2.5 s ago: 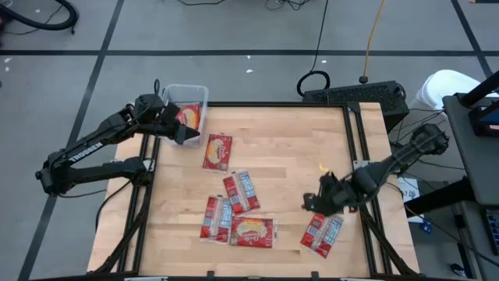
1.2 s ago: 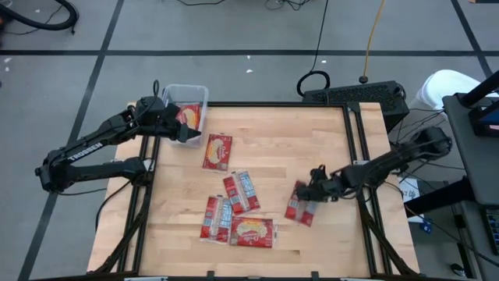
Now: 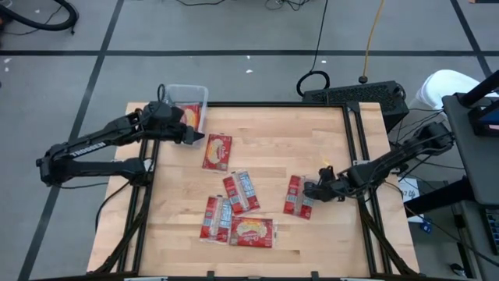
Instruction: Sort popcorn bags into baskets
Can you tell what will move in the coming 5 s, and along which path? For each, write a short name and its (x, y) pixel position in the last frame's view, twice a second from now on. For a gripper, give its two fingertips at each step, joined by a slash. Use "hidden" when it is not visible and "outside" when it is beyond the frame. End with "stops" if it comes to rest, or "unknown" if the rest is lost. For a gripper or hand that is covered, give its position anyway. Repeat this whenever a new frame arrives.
red popcorn bag: (300, 197) (287, 186) (282, 186) (281, 185) (280, 186) (279, 187) (278, 187) (277, 187) (276, 185) (272, 162) (273, 153)
robot's left gripper: (201, 135)/(205, 136) (232, 145)/(235, 148) (248, 167)/(252, 170) (265, 179)/(266, 182) (272, 187)/(272, 188) (272, 184)/(272, 184) (268, 180)/(268, 180) (268, 180)/(268, 181) (264, 173)/(265, 175) (250, 145)/(252, 147) (238, 144)/(239, 142)
robot's right gripper: (311, 193)/(315, 194) (298, 183)/(298, 183) (293, 181)/(293, 181) (291, 180)/(291, 180) (291, 181)/(291, 181) (289, 184)/(291, 184) (292, 184)/(297, 185) (279, 185)/(284, 186) (278, 181)/(278, 181) (276, 161)/(276, 161) (276, 153)/(276, 153)

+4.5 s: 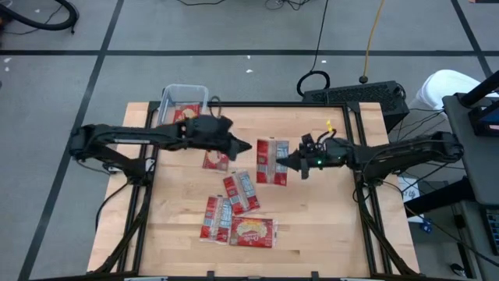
red popcorn bag: (272, 162) (273, 153) (258, 153) (252, 149) (251, 146) (249, 139) (239, 113) (221, 98) (204, 95) (187, 96) (182, 105)
robot's left gripper: (250, 145)/(252, 147) (238, 144)/(239, 142) (235, 137)/(236, 133) (231, 147)/(235, 140) (241, 145)/(245, 137) (245, 141)/(245, 140) (233, 112)/(233, 112) (214, 96)/(214, 95) (196, 91)/(196, 90) (182, 96)/(182, 95) (178, 103)/(179, 103)
robot's right gripper: (276, 161)/(276, 161) (276, 153)/(276, 153) (262, 154)/(262, 153) (258, 151)/(258, 150) (255, 149)/(255, 149) (255, 149)/(255, 148) (258, 148)/(260, 141) (262, 152)/(265, 146) (270, 149)/(275, 146) stops

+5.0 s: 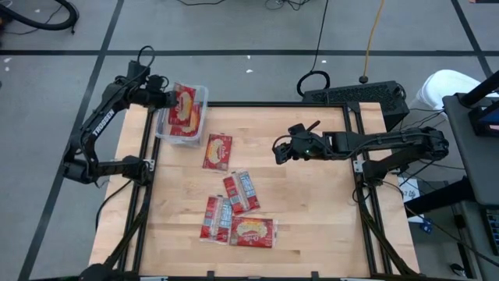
red popcorn bag: (182, 105) (183, 113) (185, 118) stops
robot's left gripper: (178, 103)/(179, 103) (179, 110)/(180, 110) (177, 113)/(181, 114) (174, 110)/(183, 112) (191, 113)/(196, 115) (204, 135)/(207, 138) (209, 173)/(212, 178) (227, 202)/(230, 208) (240, 224)/(242, 231) (239, 231)/(241, 237) (244, 227)/(245, 233)
robot's right gripper: (273, 149)/(277, 148) (273, 148)/(277, 146) (273, 149)/(277, 147) (272, 150)/(277, 148) (272, 151)/(277, 149) (272, 161)/(277, 160) (274, 182)/(278, 179) (278, 197)/(281, 194) (277, 222)/(284, 218) (267, 227)/(276, 223) (270, 227)/(278, 223)

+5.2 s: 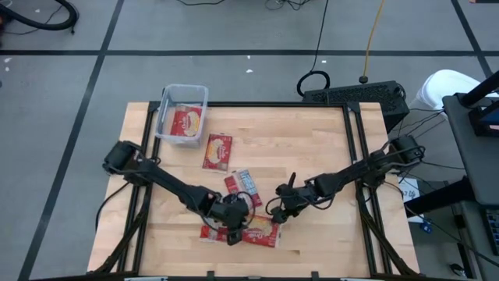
red popcorn bag: (258, 230) (259, 230) (260, 232) (260, 234) (258, 229) (251, 200) (256, 161) (258, 146) (258, 142) (258, 140) (237, 125)
robot's left gripper: (246, 223)/(247, 230) (243, 232)/(244, 239) (249, 227)/(250, 233) (253, 224)/(254, 230) (246, 208)/(248, 213) (231, 176)/(233, 180) (218, 143)/(222, 145) (233, 143)/(240, 146) (249, 140)/(252, 141) (251, 139)/(251, 140) (234, 126)/(234, 126)
robot's right gripper: (271, 221)/(280, 216) (262, 215)/(269, 209) (266, 233)/(271, 227) (267, 227)/(268, 226) (265, 227)/(265, 227) (262, 201)/(262, 201) (268, 161)/(268, 161) (268, 147)/(268, 147) (268, 146)/(268, 146) (268, 144)/(268, 143) (273, 148)/(275, 146)

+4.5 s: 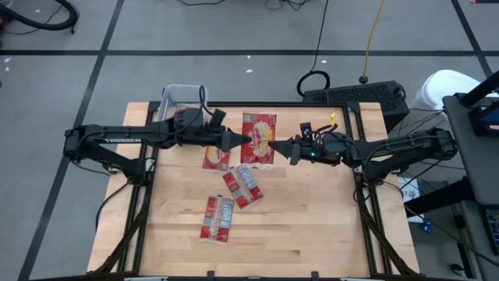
red popcorn bag: (258, 140) (237, 125) (211, 111) (194, 99) (182, 105) (181, 113) (182, 117) (184, 118) stops
robot's left gripper: (251, 139)/(251, 140) (234, 126)/(234, 126) (205, 110)/(206, 111) (189, 99)/(190, 99) (178, 105)/(179, 105) (182, 109)/(183, 110) (175, 113)/(178, 114) (172, 113)/(180, 115) (189, 116)/(192, 118) (201, 144)/(204, 147) (216, 171)/(219, 174)
robot's right gripper: (268, 144)/(268, 143) (273, 148)/(275, 146) (275, 150)/(278, 148) (275, 141)/(278, 140) (276, 136)/(279, 135) (276, 136)/(279, 135) (276, 137)/(279, 135) (276, 137)/(279, 136) (280, 142)/(283, 142) (284, 159)/(288, 159) (277, 172)/(280, 172)

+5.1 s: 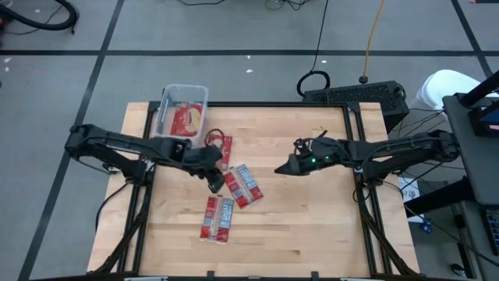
red popcorn bag: (242, 186) (242, 186) (242, 186) (242, 186) (251, 187) (249, 190) (257, 177) (262, 173) (262, 159) (253, 156) (251, 158)
robot's left gripper: (222, 174)/(225, 178) (230, 182)/(235, 188) (229, 182)/(233, 187) (230, 185)/(233, 191) (239, 187)/(242, 192) (238, 189)/(241, 194) (233, 172)/(237, 176) (233, 155)/(235, 156) (223, 144)/(224, 142) (223, 148)/(224, 142) (238, 151)/(240, 145)
robot's right gripper: (274, 171)/(277, 172) (260, 184)/(264, 183) (249, 184)/(256, 184) (252, 187)/(260, 185) (252, 189)/(260, 186) (255, 190)/(255, 190) (264, 181)/(264, 180) (273, 175)/(273, 175) (269, 155)/(269, 154) (262, 151)/(262, 151) (260, 153)/(260, 153)

